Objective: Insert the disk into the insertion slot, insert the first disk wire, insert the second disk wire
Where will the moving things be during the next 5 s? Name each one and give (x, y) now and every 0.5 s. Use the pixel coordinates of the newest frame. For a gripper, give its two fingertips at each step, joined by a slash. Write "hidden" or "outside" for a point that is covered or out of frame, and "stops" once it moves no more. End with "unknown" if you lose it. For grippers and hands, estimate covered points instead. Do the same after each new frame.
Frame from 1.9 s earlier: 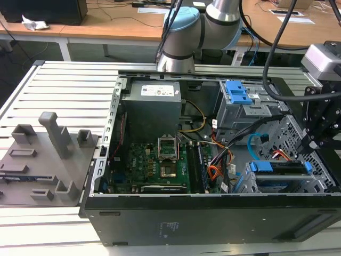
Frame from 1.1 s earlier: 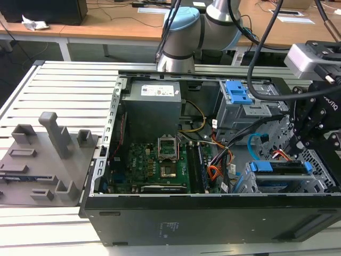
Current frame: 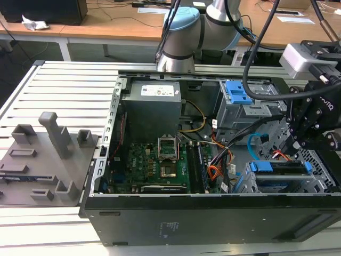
gripper: (285, 151)/(285, 151) (285, 151)/(285, 151) (282, 146)/(287, 156) (277, 136)/(283, 148) (274, 130)/(279, 141) (268, 130)/(274, 141) (263, 132)/(268, 142) (258, 134)/(264, 145) (260, 137)/(262, 142) (260, 138)/(262, 141) (264, 148)/(266, 150)

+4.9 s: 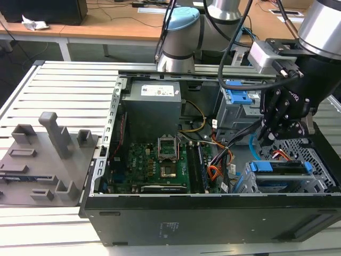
blue SATA cable: (256, 143) (259, 146) (263, 149) (266, 150) (268, 150) stops
gripper: (263, 144)/(264, 147) (269, 150)/(271, 153) (274, 154)/(276, 157) (278, 157)/(279, 160) (280, 158)/(282, 161) (281, 158)/(283, 161) (281, 159)/(282, 162) (281, 160)/(282, 163) (280, 161)/(282, 164) (283, 153)/(287, 159) (289, 149)/(289, 149)

